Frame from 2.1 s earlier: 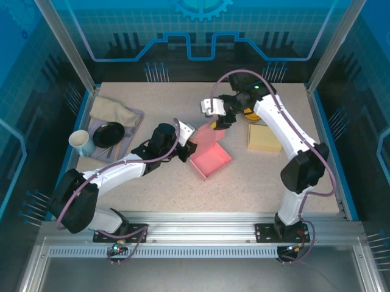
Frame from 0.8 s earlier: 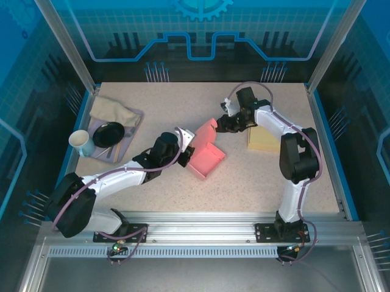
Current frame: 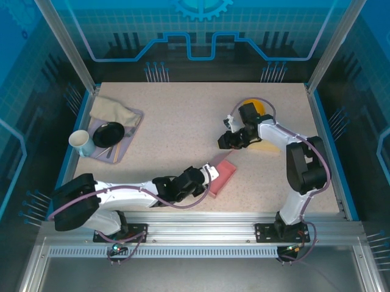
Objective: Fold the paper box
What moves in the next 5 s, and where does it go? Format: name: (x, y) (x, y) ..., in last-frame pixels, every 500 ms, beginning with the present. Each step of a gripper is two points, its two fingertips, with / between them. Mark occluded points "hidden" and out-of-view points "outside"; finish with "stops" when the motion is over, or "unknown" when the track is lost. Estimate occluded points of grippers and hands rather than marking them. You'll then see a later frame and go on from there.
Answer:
pink paper box: (221, 175) (207, 167) (199, 155) (201, 156) (203, 157) (213, 162) (211, 162) (211, 162) stops
robot's left gripper: (205, 173)/(206, 174) (192, 165)/(192, 166) (184, 153)/(184, 154) (186, 152)/(187, 153) (188, 155)/(189, 156) (198, 165)/(202, 170) (200, 168)/(205, 177) (201, 169)/(206, 178) (202, 168)/(207, 178) (192, 158)/(201, 168) (179, 168)/(195, 169)
robot's right gripper: (218, 147)/(223, 147) (222, 143)/(227, 142) (216, 127)/(220, 125) (209, 126)/(213, 126) (207, 140)/(211, 139) (210, 147)/(214, 146) (218, 150)/(222, 149) (231, 146)/(236, 145) (214, 137)/(220, 135) (219, 153)/(224, 151) (216, 154)/(222, 152)

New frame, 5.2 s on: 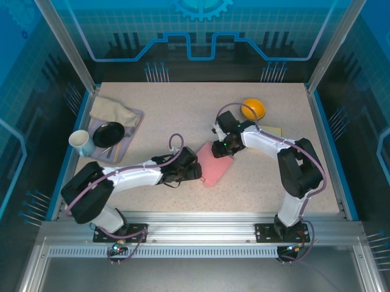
pink paper box: (213, 164) (210, 153) (208, 155) (205, 155) (204, 154) stops
robot's left gripper: (180, 174)/(197, 171) (184, 151)/(195, 148) (181, 147)/(197, 145) (183, 146)/(201, 140) (183, 157)/(202, 148) stops
robot's right gripper: (216, 154)/(223, 153) (216, 153)/(225, 151) (224, 154)/(235, 153) (221, 153)/(231, 154) (220, 153)/(230, 154) (219, 153)/(229, 153) (221, 152)/(231, 152) (220, 164)/(229, 165) (213, 165)/(222, 167) (211, 167)/(219, 169) (212, 167)/(218, 168)

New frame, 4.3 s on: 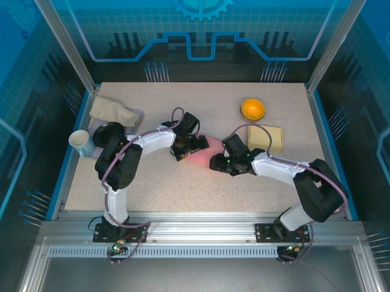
robot's right gripper: (212, 165)/(221, 168) (212, 167)/(218, 169) (213, 167)/(219, 167) (214, 167)/(219, 167) (217, 164)/(221, 162) (218, 161)/(222, 158) (219, 156)/(223, 154) (217, 152)/(223, 150) (218, 160)/(224, 158) stops

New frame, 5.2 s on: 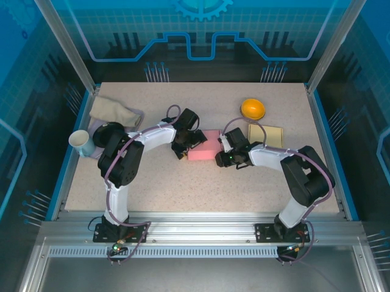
robot's right gripper: (219, 160)/(225, 159) (219, 161)/(226, 159) (221, 153)/(229, 152) (221, 149)/(230, 148) (219, 148)/(228, 146) (212, 148)/(220, 148) (208, 154)/(216, 153) (208, 154)/(216, 153) (209, 154)/(217, 153) (211, 154)/(219, 154) (210, 156)/(216, 156)

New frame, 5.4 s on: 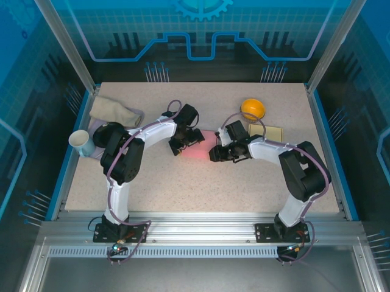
pink paper box: (199, 144) (199, 144) (199, 142) (199, 142) (199, 142) (199, 142) (199, 141) (199, 141) (198, 140) (198, 139) (197, 137)
robot's right gripper: (210, 157)/(216, 157) (212, 158)/(216, 156) (213, 156)/(218, 153) (212, 157)/(219, 153) (205, 154)/(211, 151) (196, 156)/(201, 153) (198, 152)/(204, 151) (199, 150)/(204, 150) (211, 150)/(216, 150) (211, 146)/(215, 147) (209, 142)/(213, 142)

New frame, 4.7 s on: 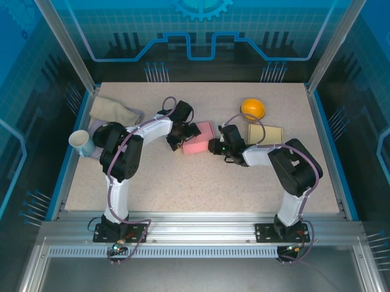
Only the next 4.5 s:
robot's right gripper: (210, 144)/(215, 145) (208, 142)/(213, 142) (201, 149)/(207, 149) (190, 155)/(195, 156) (189, 150)/(196, 151) (190, 159)/(197, 161) (184, 151)/(189, 154) (184, 152)/(190, 155) (209, 142)/(216, 142) (213, 144)/(220, 144)

